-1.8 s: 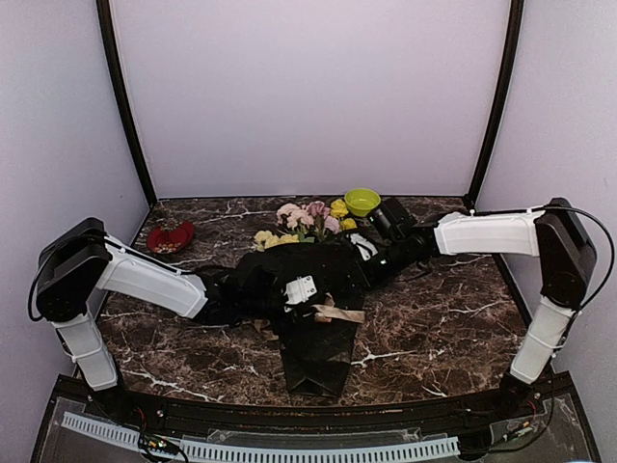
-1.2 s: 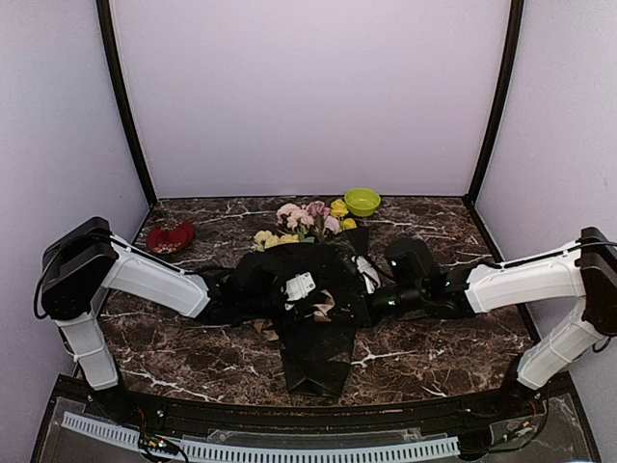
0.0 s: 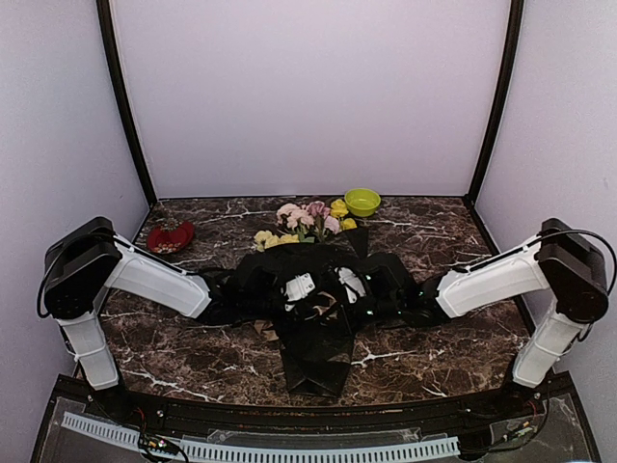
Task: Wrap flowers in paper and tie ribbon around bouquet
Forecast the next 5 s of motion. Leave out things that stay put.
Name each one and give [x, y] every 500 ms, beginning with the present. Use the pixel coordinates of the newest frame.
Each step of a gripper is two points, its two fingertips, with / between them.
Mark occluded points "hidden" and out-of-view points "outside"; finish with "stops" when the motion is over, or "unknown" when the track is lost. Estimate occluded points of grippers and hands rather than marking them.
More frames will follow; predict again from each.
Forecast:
beige satin ribbon: [305, 314] [300, 315] [298, 315] [297, 314] [298, 311] [299, 307] [303, 296] [305, 292] [306, 304] [313, 313] [313, 313]
robot's left gripper: [314, 312]/[314, 312] [294, 282]/[307, 305] [251, 291]/[259, 298] [247, 310]/[257, 319] [252, 314]/[252, 314] [226, 295]/[226, 295] [225, 283]/[225, 283] [229, 290]/[229, 290] [242, 319]/[242, 319] [233, 320]/[251, 327] [238, 303]/[257, 308]
robot's right gripper: [321, 319]/[321, 319] [331, 322]/[331, 322] [333, 323]/[333, 323] [333, 325]/[333, 325] [341, 310]/[341, 310] [370, 291]/[370, 291] [332, 265]/[332, 265] [316, 211]/[316, 211] [331, 230]/[331, 230] [348, 266]/[348, 266] [349, 269]/[349, 269]

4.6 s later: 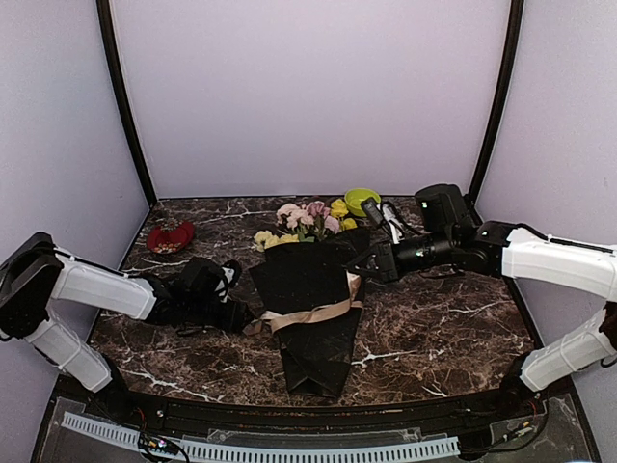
flower bouquet in black wrapping paper: [313, 291] [313, 291] [313, 291] [313, 291] [313, 291] [313, 291] [313, 291] [318, 280] stops
beige satin ribbon: [314, 313] [313, 313] [314, 313] [320, 313] [316, 298] [316, 284] [317, 289] [332, 294] [334, 303] [332, 310] [332, 310]
robot's left gripper: [232, 312]/[251, 317] [230, 303]/[247, 310] [240, 311]/[255, 331] [258, 314]/[262, 320] [252, 312]/[252, 312] [253, 308]/[253, 308] [260, 306]/[260, 306] [237, 307]/[237, 307] [200, 319]/[200, 319] [188, 318]/[188, 318] [189, 321]/[189, 321]
robot's right gripper: [349, 268]/[349, 268] [349, 269]/[349, 269] [350, 269]/[350, 269] [354, 268]/[354, 268] [360, 237]/[360, 237] [369, 211]/[369, 211] [363, 210]/[363, 210] [413, 232]/[413, 232] [482, 288]/[482, 288] [480, 300]/[480, 300] [482, 302]/[482, 302]

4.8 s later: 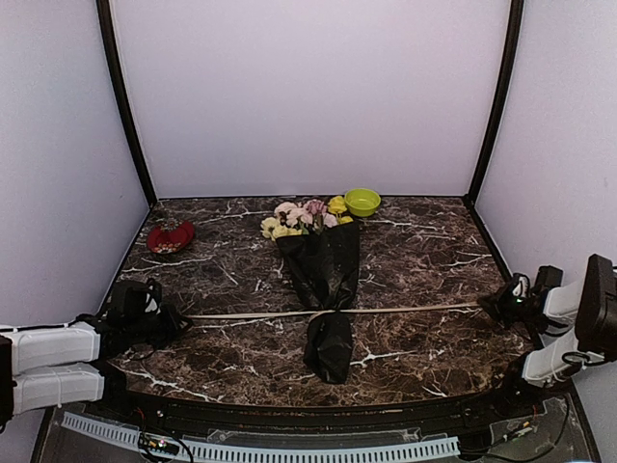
flower bouquet in black wrapping paper: [322, 277] [322, 277] [322, 277] [342, 272] [353, 281] [345, 296] [336, 304] stops
beige satin ribbon: [332, 311] [332, 310] [339, 310] [371, 301] [376, 308] [355, 329] [339, 344] [341, 343] [343, 340] [343, 340] [348, 349]
robot's left gripper: [189, 323]/[189, 323] [199, 292]/[199, 292] [274, 285]/[274, 285] [279, 281]/[279, 281] [250, 310]/[250, 310] [217, 294]/[217, 294] [247, 282]/[247, 282] [298, 259]/[298, 259] [316, 251]/[316, 251] [315, 250]/[315, 250] [269, 312]/[280, 323]
robot's right gripper: [482, 301]/[482, 301] [480, 266]/[480, 266] [437, 269]/[437, 269] [453, 201]/[453, 201] [462, 180]/[462, 180] [445, 207]/[445, 207] [451, 280]/[455, 281] [403, 278]/[411, 275] [331, 338]/[340, 321] [324, 326]/[324, 326] [326, 343]/[326, 343]

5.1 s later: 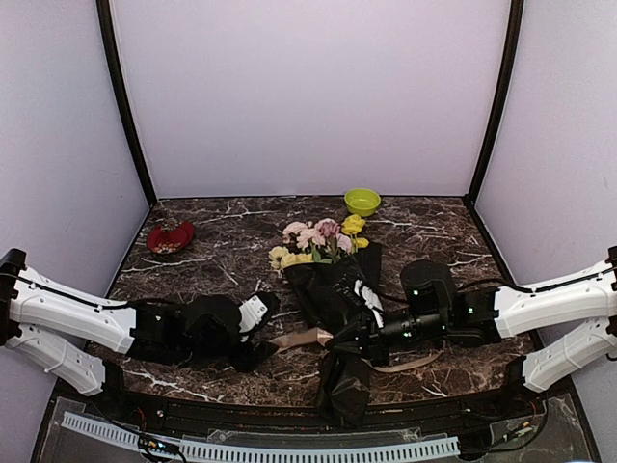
beige satin ribbon: [349, 351] [357, 353] [363, 355] [364, 356] [364, 356] [360, 354] [349, 336] [340, 340] [337, 344] [336, 345] [332, 346]
robot's left gripper: [260, 326]/[278, 346] [298, 326]/[310, 359] [336, 332]/[343, 348] [340, 335]/[340, 335] [343, 336]/[343, 336] [342, 337]/[342, 337] [342, 340]/[342, 340] [340, 347]/[340, 347] [336, 347]/[336, 347] stops
robot's right gripper: [326, 347]/[326, 347] [327, 352]/[327, 352] [331, 345]/[331, 345] [361, 311]/[379, 304] [431, 327]/[452, 332] [434, 334]/[434, 334] [365, 247]/[365, 247] [236, 292]/[247, 286] [272, 276]/[288, 261] [336, 343]/[338, 325] [325, 347]/[326, 332]

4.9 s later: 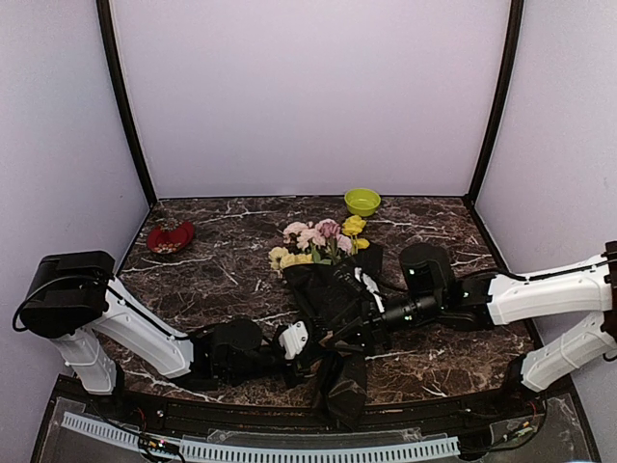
beige satin ribbon: [334, 345] [325, 347] [317, 348] [300, 348] [306, 344] [312, 341] [321, 345] [331, 351] [338, 356] [340, 361] [341, 363]
robot's left gripper: [335, 348]/[335, 348] [329, 337]/[337, 354] [270, 303]/[290, 318] [217, 323]/[240, 328] [238, 332]/[238, 332] [279, 303]/[279, 303] [364, 357]/[364, 357] [424, 374]/[424, 374] [410, 348]/[416, 388] [312, 302]/[325, 319] [317, 314]/[332, 334]
robot's right gripper: [327, 346]/[328, 329] [324, 342]/[324, 342] [326, 333]/[326, 333] [325, 336]/[325, 336] [325, 336]/[325, 336] [325, 323]/[325, 323] [334, 301]/[334, 301] [334, 303]/[334, 303] [334, 306]/[334, 306] [331, 310]/[331, 310] [329, 315]/[329, 315]

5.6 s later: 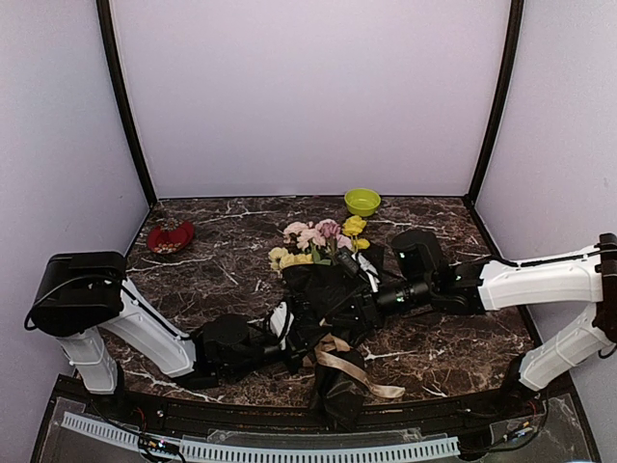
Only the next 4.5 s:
flower bouquet in black wrapping paper: [334, 306] [333, 307] [326, 314] stops
beige satin ribbon: [341, 363] [341, 363] [334, 367] [332, 367] [332, 367] [330, 366] [328, 363] stops
robot's left gripper: [331, 326]/[331, 326] [326, 327]/[326, 327] [322, 327]/[322, 327] [316, 325]/[316, 325] [313, 326]/[313, 326] [308, 324]/[308, 324] [284, 326]/[297, 330] [279, 321]/[291, 332] [308, 353]/[311, 372] [313, 354]/[313, 355]
robot's right gripper: [327, 319]/[330, 315] [343, 327]/[347, 325] [334, 341]/[337, 339] [333, 325]/[337, 322] [324, 349]/[333, 342] [328, 345]/[328, 345] stops

